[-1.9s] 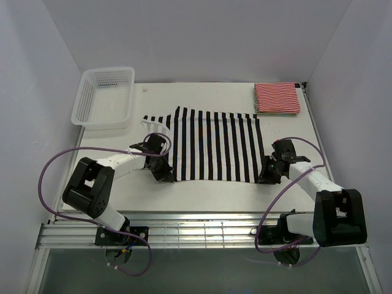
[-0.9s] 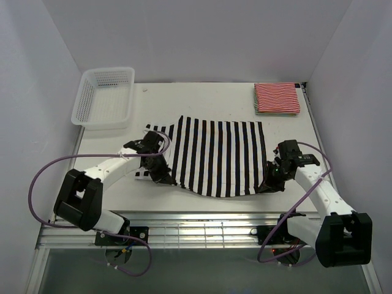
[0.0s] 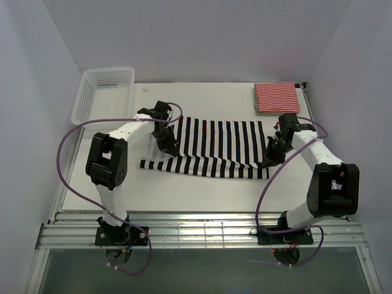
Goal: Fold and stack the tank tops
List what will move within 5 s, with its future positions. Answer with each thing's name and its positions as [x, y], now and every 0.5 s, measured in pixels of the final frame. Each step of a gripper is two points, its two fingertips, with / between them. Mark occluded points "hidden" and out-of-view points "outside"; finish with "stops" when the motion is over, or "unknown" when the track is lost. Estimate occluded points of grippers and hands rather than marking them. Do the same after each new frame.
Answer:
black-and-white striped tank top: [210, 148] [210, 148] [210, 148] [210, 149] [206, 160] stops
left gripper: [176, 157]/[179, 155] [174, 157]/[178, 154] [169, 156]/[186, 146] [161, 171]/[187, 157] [157, 181]/[183, 169] [164, 127]/[190, 119] [171, 127]/[183, 123] [176, 126]/[179, 125] stops
right gripper: [260, 165]/[263, 167] [259, 159]/[263, 161] [250, 157]/[267, 163] [245, 166]/[262, 173] [246, 177]/[263, 184] [253, 132]/[270, 137] [251, 132]/[269, 136] [250, 130]/[268, 135] [251, 129]/[266, 132] [253, 129]/[263, 131] [255, 129]/[259, 130]

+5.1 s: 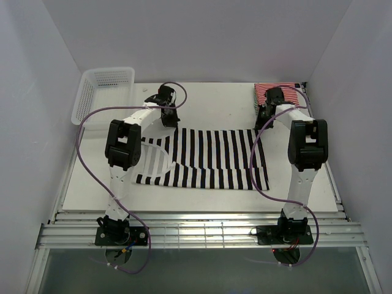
black-and-white striped tank top: [206, 160] [206, 162] [205, 165] [204, 167] [204, 168] [204, 167] [203, 166] [202, 164] [200, 160] stops
left gripper: [175, 127]/[178, 127] [173, 136]/[176, 135] [172, 144]/[174, 143] [170, 152]/[173, 151] [169, 158]/[173, 156] [160, 160]/[180, 152] [160, 151]/[181, 142] [175, 137]/[197, 128] [196, 120]/[218, 113] [195, 117]/[217, 111] [182, 128]/[208, 122]
right gripper: [255, 129]/[258, 129] [257, 136]/[260, 137] [258, 143]/[261, 145] [260, 151]/[262, 152] [260, 159]/[263, 161] [249, 161]/[264, 165] [237, 162]/[253, 165] [218, 178]/[235, 177] [197, 200]/[213, 195] [195, 190]/[212, 186] [215, 186]/[234, 184]

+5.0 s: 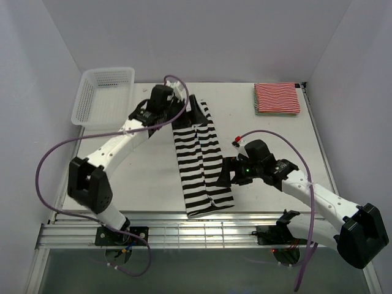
black-and-white striped tank top: [200, 160] [200, 160] [200, 160] [200, 160] [200, 160] [200, 159] [200, 156] [198, 146] [197, 140] stops
left gripper: [181, 129]/[208, 123] [174, 207]/[194, 199] [176, 216]/[192, 207] [181, 218]/[191, 212] [186, 216]/[191, 213] [190, 212]/[194, 210] [194, 203]/[197, 201] [189, 180]/[192, 177] [184, 155]/[187, 153] [180, 150]/[183, 147] [179, 150]/[182, 148]
right gripper: [216, 186]/[235, 184] [221, 200]/[239, 198] [223, 200]/[240, 199] [224, 201]/[239, 202] [226, 202]/[236, 203] [231, 200]/[234, 202] [228, 192]/[231, 194] [223, 169]/[226, 171] [218, 144]/[221, 146] [215, 135]/[218, 137] [215, 136]/[218, 138]

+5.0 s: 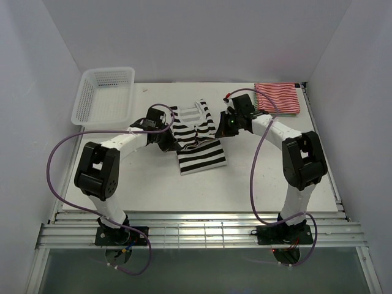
black-and-white striped tank top: [197, 138] [197, 138] [197, 138] [197, 138] [197, 138] [198, 137] [199, 140] [202, 136] [203, 129] [203, 128] [203, 126]
left gripper: [179, 151]/[182, 148] [179, 148]/[184, 143] [172, 152]/[187, 142] [176, 163]/[187, 156] [180, 175]/[186, 170] [183, 176]/[186, 173] [181, 175]/[183, 173] [182, 153]/[185, 151] [182, 126]/[185, 124] [179, 119]/[181, 117] [179, 116]/[182, 114]
right gripper: [215, 136]/[218, 138] [214, 135]/[219, 137] [213, 143]/[228, 144] [216, 151]/[227, 154] [220, 160]/[226, 163] [222, 164]/[225, 166] [223, 166]/[226, 168] [223, 146]/[225, 148] [222, 122]/[225, 123] [220, 112]/[223, 114] [218, 110]/[221, 112]

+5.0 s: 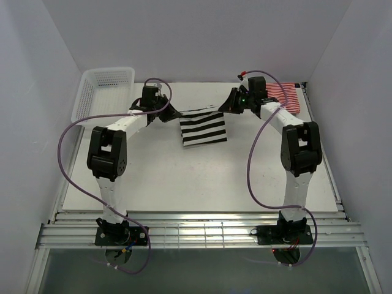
black-and-white striped tank top: [203, 126] [203, 126] [203, 126] [203, 126] [202, 126] [202, 127] [202, 127] [197, 127] [196, 127] [208, 120] [234, 104]
left gripper: [179, 116]/[181, 115] [176, 117]/[187, 108] [179, 122]/[193, 113] [182, 127]/[200, 118] [176, 123]/[194, 115] [170, 119]/[189, 111] [161, 129]/[179, 120] [156, 133]/[174, 124] [152, 133]/[170, 123] [149, 133]/[166, 122] [147, 130]/[164, 120]
right gripper: [218, 110]/[221, 111] [214, 110]/[225, 116] [209, 111]/[223, 116] [203, 111]/[221, 116] [208, 114]/[224, 117] [213, 116]/[228, 117] [213, 123]/[227, 124] [208, 126]/[220, 126] [209, 126]/[216, 126] [220, 116]/[224, 117] [242, 98]/[245, 100]

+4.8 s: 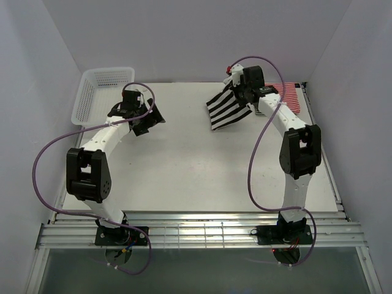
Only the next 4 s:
black-and-white striped tank top: [228, 108] [244, 98] [258, 89] [265, 86] [271, 88] [272, 91] [274, 93] stops
left gripper: [148, 132]/[165, 122] [146, 127]/[163, 116] [144, 123]/[162, 111] [145, 122]/[163, 111] [148, 123]/[165, 112] [149, 124]/[166, 113] [150, 126]/[167, 116] [151, 127]/[168, 116] [146, 128]/[163, 116]
right gripper: [236, 100]/[240, 102] [251, 93]/[255, 94] [265, 86]/[269, 87] [274, 84]/[278, 85] [284, 88]/[288, 89] [287, 91]/[291, 92] [289, 94]/[294, 96] [286, 93]/[298, 97] [280, 101]/[296, 109]

